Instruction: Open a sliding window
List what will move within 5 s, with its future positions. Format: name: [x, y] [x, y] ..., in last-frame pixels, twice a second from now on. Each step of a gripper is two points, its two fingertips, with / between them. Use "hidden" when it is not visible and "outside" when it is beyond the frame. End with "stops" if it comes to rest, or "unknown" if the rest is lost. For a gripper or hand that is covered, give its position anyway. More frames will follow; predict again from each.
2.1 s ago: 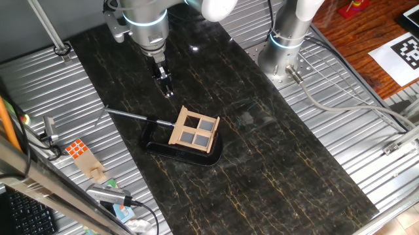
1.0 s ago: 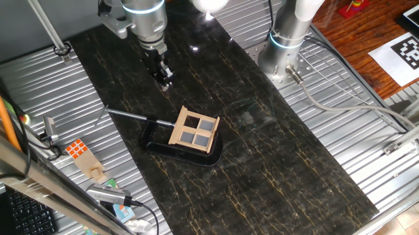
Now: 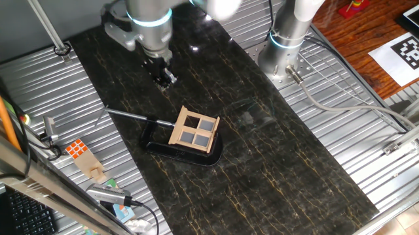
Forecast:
gripper: [163, 90]/[163, 90] [167, 101]/[167, 101] [169, 104]/[169, 104] [169, 103]/[169, 103] [169, 103]/[169, 103] [169, 103]/[169, 103] [170, 105]/[170, 105] [193, 118]/[193, 118] [200, 125]/[200, 125] [199, 128]/[199, 128] [199, 129]/[199, 129]

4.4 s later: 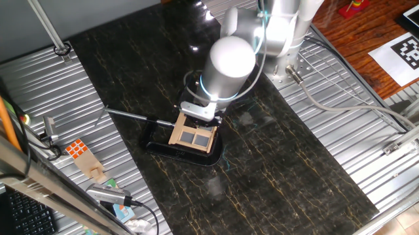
gripper: [199, 127]/[199, 127] [199, 129]/[199, 129] [199, 130]/[199, 130] [197, 134]/[197, 134] [195, 136]/[195, 136] [195, 137]/[195, 137] [196, 139]/[196, 139] stops

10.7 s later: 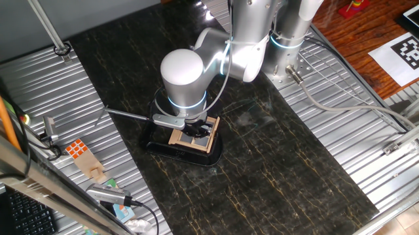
gripper: [196, 139]/[196, 139] [196, 139]/[196, 139] [197, 139]/[197, 139] [197, 140]/[197, 140] [197, 140]/[197, 140] [195, 138]/[195, 138] [193, 136]/[193, 136] [191, 135]/[191, 135] [188, 134]/[188, 134] [187, 134]/[187, 134] [197, 138]/[197, 138]

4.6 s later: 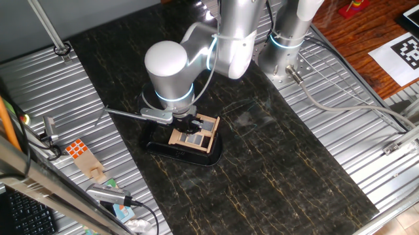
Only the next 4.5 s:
gripper: [189, 136]/[189, 136] [200, 137]/[200, 137] [204, 140]/[204, 140] [206, 142]/[206, 142] [206, 142]/[206, 142] [201, 138]/[201, 138] [198, 138]/[198, 138] [197, 135]/[197, 135] [198, 128]/[198, 128] [212, 116]/[212, 116]

